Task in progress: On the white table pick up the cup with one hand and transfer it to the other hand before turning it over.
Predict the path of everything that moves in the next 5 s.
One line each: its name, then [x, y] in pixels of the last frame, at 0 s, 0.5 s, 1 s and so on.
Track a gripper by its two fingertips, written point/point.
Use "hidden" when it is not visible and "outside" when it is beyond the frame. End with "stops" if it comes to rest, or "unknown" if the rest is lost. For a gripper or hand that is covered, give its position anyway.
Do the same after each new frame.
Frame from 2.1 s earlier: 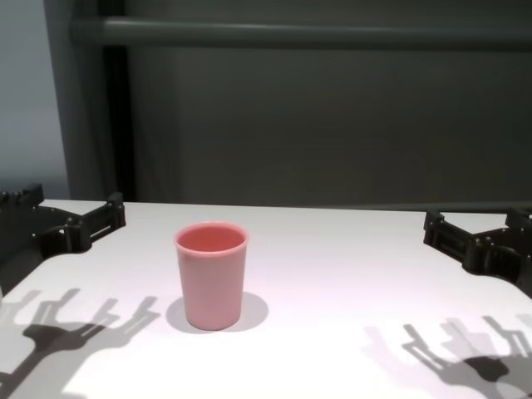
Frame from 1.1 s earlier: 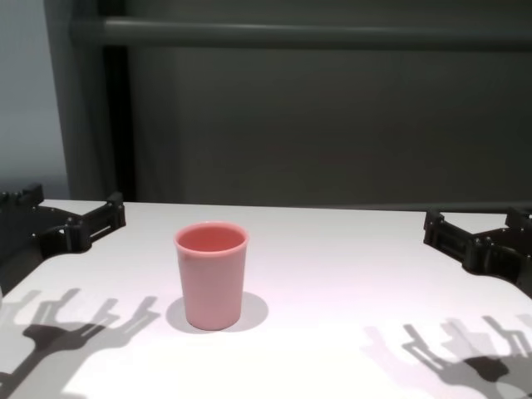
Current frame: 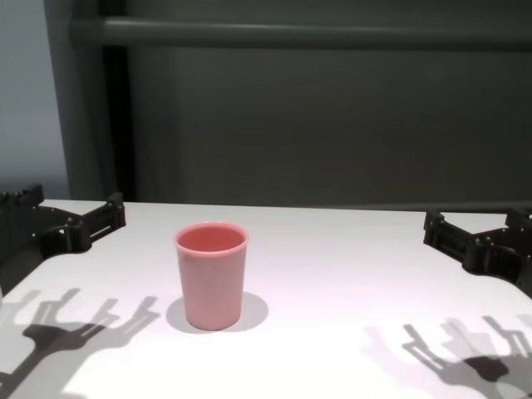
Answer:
robot's left gripper: [38, 186]/[112, 193] [38, 186]/[112, 193] [38, 186]/[112, 193] [38, 186]/[112, 193] [38, 186]/[112, 193] [38, 186]/[112, 193] [38, 186]/[112, 193] [38, 186]/[112, 193] [38, 186]/[112, 193] [38, 186]/[112, 193] [28, 164]/[102, 177]

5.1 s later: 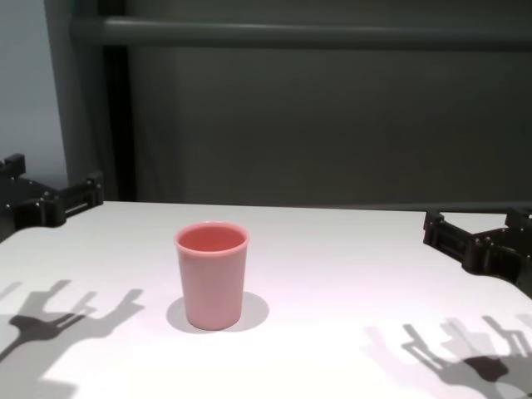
robot's left gripper: [26, 156]/[99, 170] [26, 94]/[97, 127] [62, 49]/[118, 111] [112, 45]/[145, 126] [154, 90]/[161, 178] [168, 157]/[151, 243] [183, 178]/[151, 260] [205, 201]/[162, 277] [217, 222]/[167, 293] [221, 230]/[168, 297] [229, 226]/[174, 290]

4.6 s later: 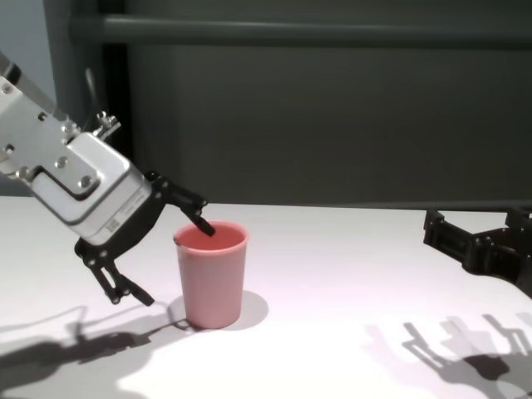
pink cup: [212, 275] [212, 275] [212, 275] [212, 275] [214, 273] [216, 269] [219, 266] [236, 223] [259, 130] [266, 50] [282, 23]
robot's left gripper: [222, 229]/[169, 295] [231, 226]/[176, 289] [241, 234]/[184, 294] [241, 250]/[181, 307] [235, 262]/[184, 310] [227, 276]/[195, 306] [219, 281]/[207, 294] [235, 250]/[232, 255] [268, 153]/[267, 159] [271, 56]/[272, 61] [291, 7]/[293, 12]

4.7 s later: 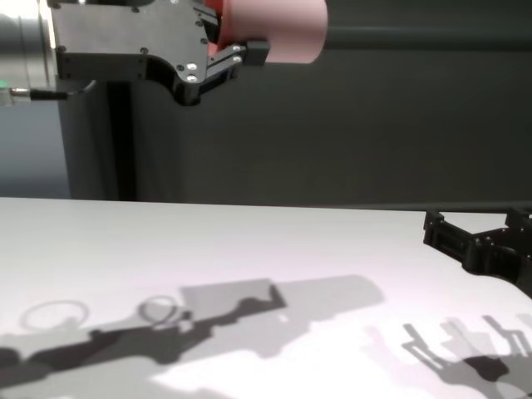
pink cup: [265, 26] [293, 20] [321, 15] stops
robot's left gripper: [275, 30]/[276, 35] [304, 0]/[306, 5] [321, 8]/[323, 12] [323, 15]/[326, 20] stops
robot's right gripper: [435, 215]/[512, 211] [435, 215]/[512, 211] [435, 215]/[512, 211] [435, 215]/[512, 211] [427, 215]/[502, 213] [413, 205]/[479, 218] [413, 162]/[458, 203] [412, 114]/[431, 174] [409, 76]/[407, 146] [402, 51]/[390, 125] [394, 24]/[377, 100]

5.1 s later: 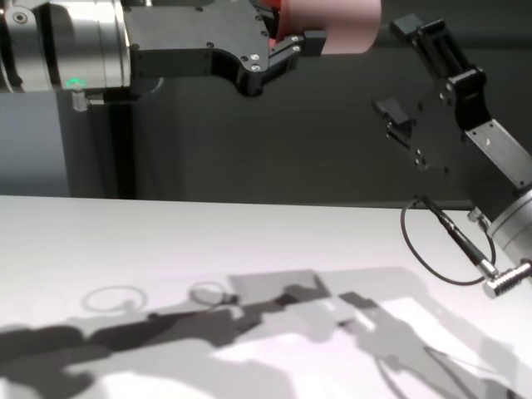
robot's right gripper: [393, 17]/[375, 94] outside/[370, 67] outside/[368, 54] outside/[361, 51] outside/[356, 56] outside/[349, 60] outside/[337, 55] outside/[326, 40] outside/[328, 36] outside/[332, 37] outside/[333, 34]

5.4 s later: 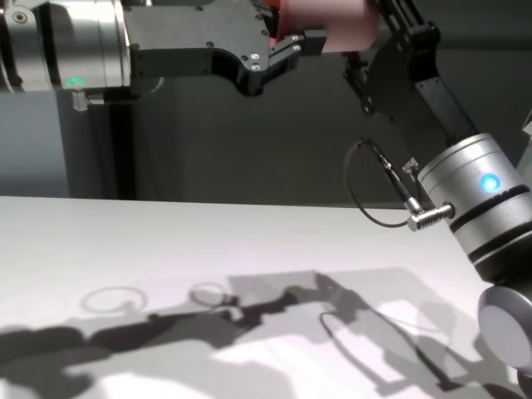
robot's left gripper: [324, 15]/[326, 20] [324, 15]/[326, 20] [324, 13]/[328, 22] [324, 4]/[337, 32] outside/[344, 44] outside/[339, 53] outside/[318, 60] [230, 10]/[268, 72] [151, 19]/[202, 71] [81, 44]/[144, 80] [41, 98]/[110, 118]

